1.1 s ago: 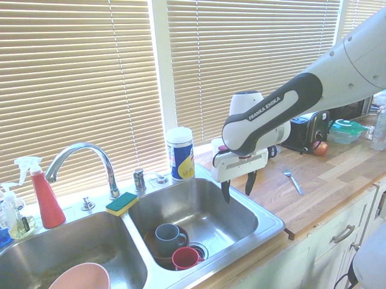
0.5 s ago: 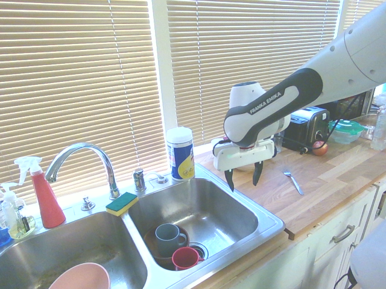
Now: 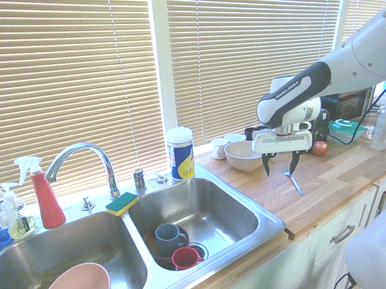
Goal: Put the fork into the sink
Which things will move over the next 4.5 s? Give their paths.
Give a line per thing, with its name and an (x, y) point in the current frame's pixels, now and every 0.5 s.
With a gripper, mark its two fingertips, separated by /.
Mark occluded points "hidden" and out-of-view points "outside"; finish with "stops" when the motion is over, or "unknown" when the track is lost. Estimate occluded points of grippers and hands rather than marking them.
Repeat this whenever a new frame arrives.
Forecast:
silver metal fork: (293, 181) (293, 181) (293, 181) (293, 181) (293, 181) (290, 177) (265, 164) (232, 173) (216, 208) (205, 231)
robot gripper: (268, 176)/(291, 174) (280, 178)/(300, 176) (283, 179)/(299, 177) (285, 180)/(296, 178) (287, 181)/(293, 180) (287, 175)/(290, 175) (261, 163)/(264, 163) (229, 173)/(232, 172) (212, 207)/(215, 206) (201, 230)/(204, 229)

